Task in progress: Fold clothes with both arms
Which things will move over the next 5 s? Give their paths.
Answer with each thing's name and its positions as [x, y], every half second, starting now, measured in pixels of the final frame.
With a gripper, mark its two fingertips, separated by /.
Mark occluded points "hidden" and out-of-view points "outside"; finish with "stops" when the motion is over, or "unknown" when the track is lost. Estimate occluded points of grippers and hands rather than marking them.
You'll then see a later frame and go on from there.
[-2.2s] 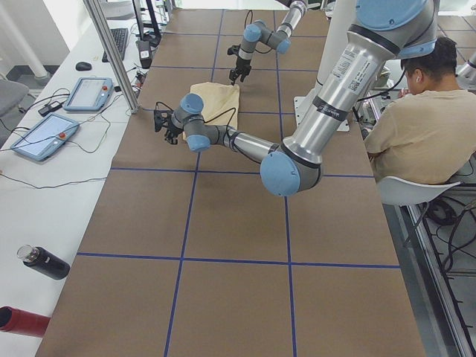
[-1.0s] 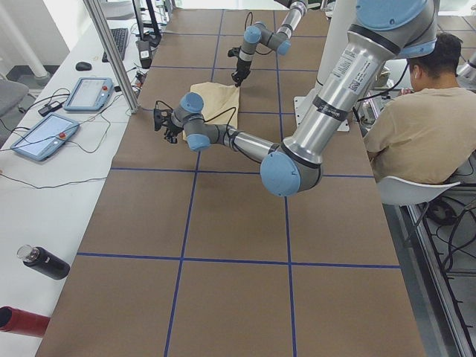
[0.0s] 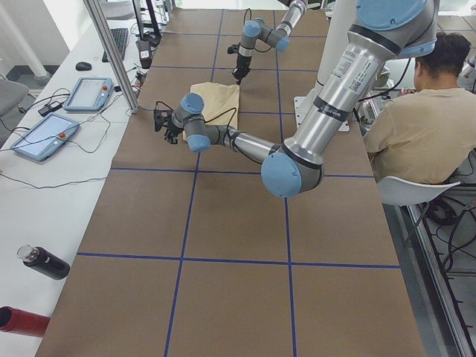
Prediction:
pale yellow cloth: [213, 109] [213, 109] [213, 109] [213, 109] [213, 109] [213, 109] [213, 108] [234, 102] [249, 98] [251, 98] [253, 99]
robot's left gripper: [167, 139]/[167, 136] [167, 140]/[167, 136] [167, 137]/[167, 134] [167, 136]/[167, 132] [167, 135]/[167, 132] [167, 136]/[167, 133] [168, 137]/[167, 134] [173, 130]/[173, 127] [206, 120]/[205, 115] [241, 121]/[238, 111] [255, 123]/[251, 115]
robot's right gripper: [238, 85]/[238, 85] [235, 83]/[236, 83] [231, 82]/[238, 82] [234, 86]/[240, 85] [236, 88]/[242, 87] [238, 87]/[239, 87] [239, 82]/[239, 82] [263, 76]/[264, 76] [295, 81]/[296, 80] [297, 79]/[301, 76] [262, 68]/[271, 66]

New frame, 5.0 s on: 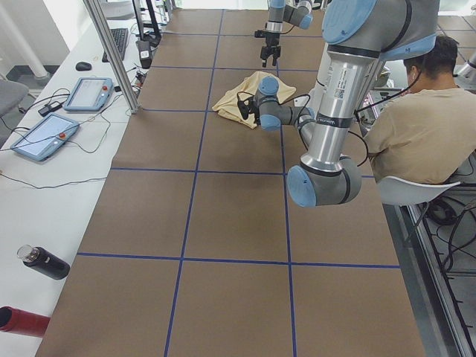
pale yellow cloth: [253, 99] [253, 99] [253, 99] [253, 99] [253, 99] [253, 99] [251, 102] [248, 106] [241, 113] [234, 120] [234, 120]
robot's left gripper: [255, 123]/[251, 114] [253, 129]/[250, 121] [252, 129]/[249, 122] [252, 130]/[249, 123] [253, 130]/[250, 124] [251, 126]/[251, 126] [252, 121]/[252, 121] [230, 132]/[230, 132] [195, 133]/[195, 132] [186, 133]/[186, 126] [192, 133]/[191, 125]
robot's right gripper: [265, 68]/[274, 67] [245, 65]/[254, 64] [244, 66]/[253, 65] [243, 67]/[252, 65] [243, 67]/[252, 65] [243, 66]/[252, 65] [242, 66]/[251, 65] [241, 66]/[250, 64] [238, 68]/[248, 66] [239, 81]/[249, 78] [255, 96]/[267, 95]

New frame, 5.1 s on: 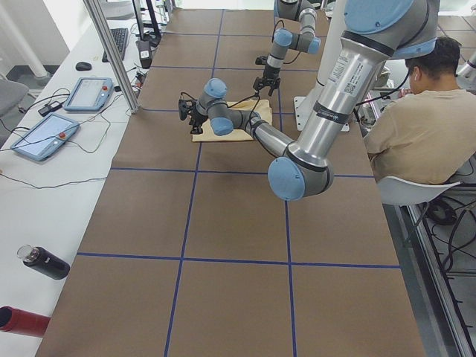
robot's left gripper: [192, 133]/[191, 125] [192, 133]/[191, 124] [192, 133]/[191, 124] [192, 133]/[191, 124] [193, 131]/[192, 122] [217, 120]/[214, 111] [249, 123]/[244, 115] [270, 130]/[264, 123] [281, 134]/[275, 127] [282, 135]/[277, 129] [279, 133]/[277, 131]
robot's right gripper: [257, 98]/[269, 97] [257, 105]/[270, 104] [259, 107]/[271, 106] [262, 108]/[267, 108] [263, 107]/[264, 107] [265, 104]/[266, 104] stops

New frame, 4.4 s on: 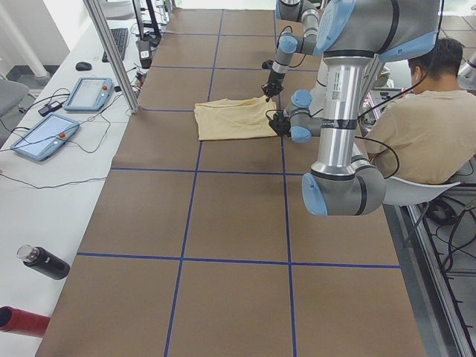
pale yellow cloth: [235, 119] [235, 119] [235, 118] [234, 117] [227, 118] [221, 120] [217, 120] stops
robot's left gripper: [283, 135]/[277, 129] [280, 134]/[277, 130] [279, 125]/[279, 125] [276, 111]/[276, 111] [245, 109]/[245, 109] [216, 119]/[216, 118] [193, 136]/[191, 132] [188, 141]/[183, 128] [184, 152]/[185, 133] [171, 187]/[181, 168] [166, 229]/[182, 207]
robot's right gripper: [267, 102]/[268, 102] [267, 102]/[268, 102] [267, 101]/[268, 101] [259, 91]/[260, 91] [236, 89]/[236, 89] [217, 96]/[218, 96] [186, 100]/[192, 99] [173, 87]/[185, 83] [178, 53]/[188, 49] [188, 18]/[195, 14] [212, 5]/outside

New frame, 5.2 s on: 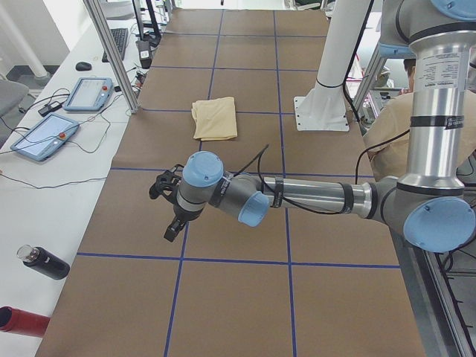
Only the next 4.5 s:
robot's left gripper: [171, 236]/[187, 214] [188, 228]/[202, 206] [189, 228]/[202, 205] [193, 231]/[206, 208] [206, 232]/[218, 208] [217, 238]/[227, 214] [203, 236]/[215, 212] [201, 236]/[213, 213] [201, 238]/[213, 215] [201, 241]/[213, 217]
robot's right gripper: [221, 6]/[222, 0] [231, 8]/[231, 2] [233, 9]/[233, 3] [233, 10]/[232, 3] [233, 12]/[233, 6] [236, 16]/[235, 9] [236, 16]/[235, 9] [240, 15]/[239, 8] [239, 11]/[239, 4] [242, 11]/[241, 4]

